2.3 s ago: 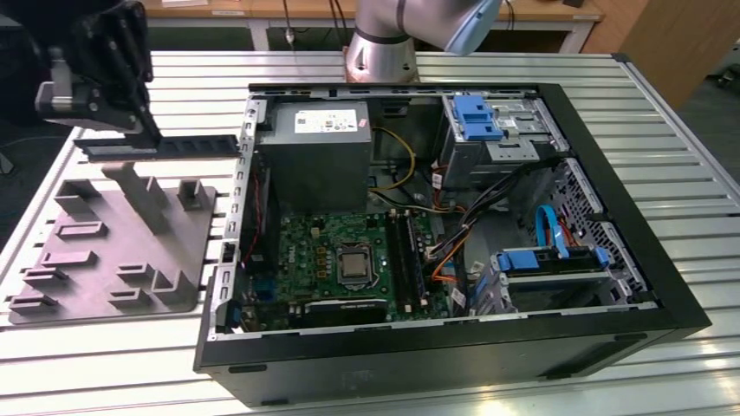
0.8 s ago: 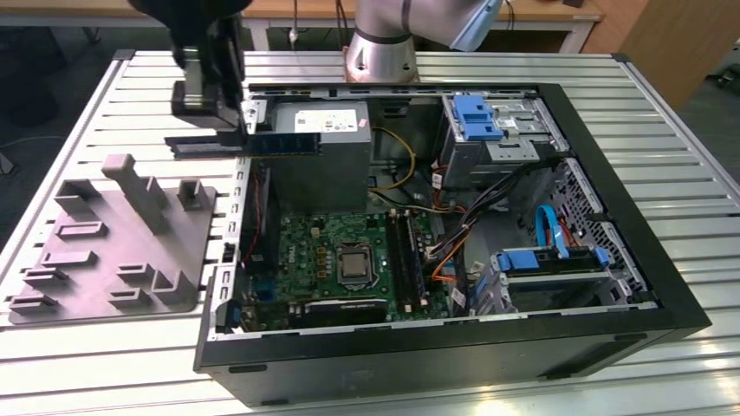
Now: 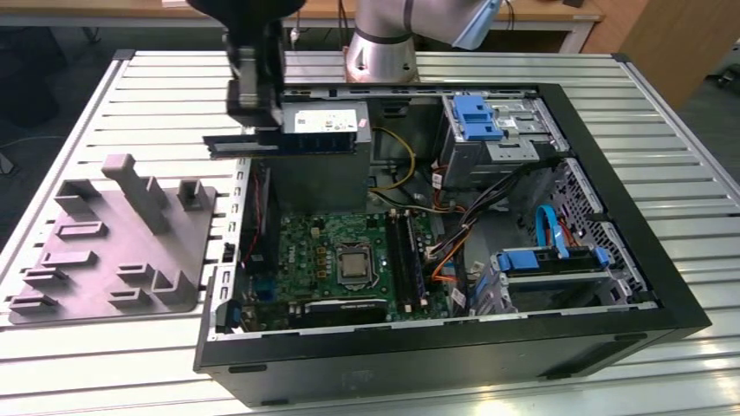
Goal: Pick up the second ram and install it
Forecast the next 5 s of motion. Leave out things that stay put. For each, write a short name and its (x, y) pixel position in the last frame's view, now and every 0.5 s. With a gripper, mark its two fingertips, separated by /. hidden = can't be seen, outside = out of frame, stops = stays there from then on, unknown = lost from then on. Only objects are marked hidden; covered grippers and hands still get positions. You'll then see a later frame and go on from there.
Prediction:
dark blue RAM stick: (280, 144) (305, 143) (334, 142) (360, 142) (385, 141) (387, 145) (390, 149) (392, 154) (388, 160) (386, 166) (384, 171)
gripper: (275, 148)/(275, 149) (301, 147)/(301, 148) (326, 146)/(326, 148) (352, 146)/(352, 147) (377, 145)/(377, 146) (387, 144)/(387, 145) (387, 149)/(387, 150) (386, 156)/(386, 157) (384, 163)/(385, 164) (381, 169)/(381, 170) (379, 175)/(379, 176)

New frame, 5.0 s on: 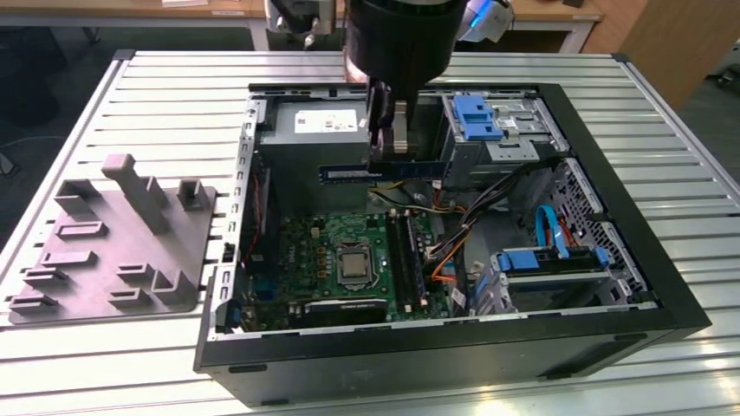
dark blue RAM stick: (384, 171) (383, 174) (382, 178) (382, 181) (381, 185) (380, 186) stops
gripper: (379, 175)/(379, 176) (377, 178)/(377, 179) (376, 183)/(376, 184) (376, 187)/(376, 188) stops

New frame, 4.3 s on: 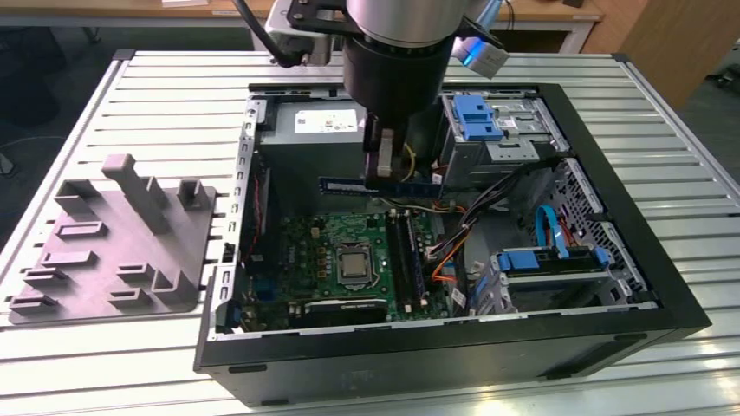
dark blue RAM stick: (382, 188) (382, 190) (383, 191) (384, 192) (384, 193) (386, 196) (387, 198) (387, 199) stops

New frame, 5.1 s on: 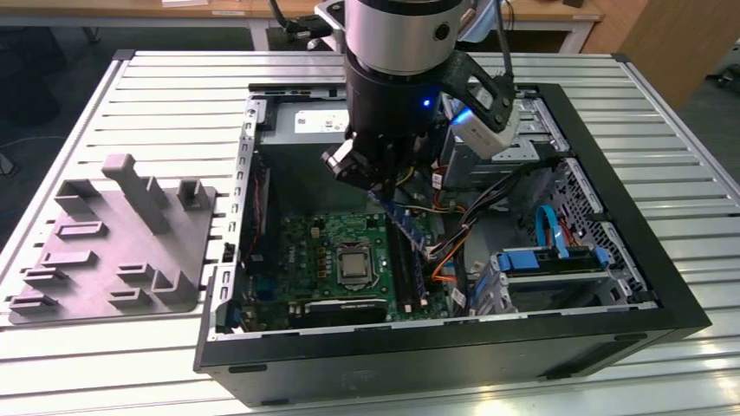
dark blue RAM stick: (390, 205) (390, 206) (390, 208) (390, 210) (390, 211) (389, 213) (389, 214) (390, 216) (393, 218) (396, 220) (400, 223)
gripper: (386, 200)/(385, 200) (387, 201)/(386, 202) (387, 203)/(386, 203) (388, 204)/(387, 204) (389, 206)/(388, 206) (390, 207)/(389, 207) (390, 208)/(389, 208) (390, 209)/(389, 210) (393, 211)/(392, 211) (398, 212)/(397, 213) (400, 215)/(399, 215)

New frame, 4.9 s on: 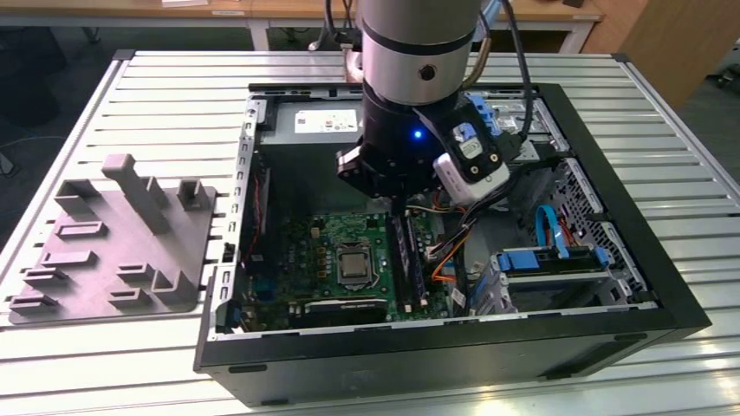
dark blue RAM stick: (400, 222) (399, 225) (398, 228) (398, 230) (399, 232) (402, 234) (404, 235) (405, 238) (405, 240) stops
gripper: (400, 214)/(399, 214) (400, 218)/(398, 218) (399, 221)/(398, 221) (398, 225)/(397, 225) (399, 227)/(398, 227) (402, 228)/(401, 228) (405, 229)/(404, 229) (406, 231)/(405, 231) (406, 234)/(405, 234) stops

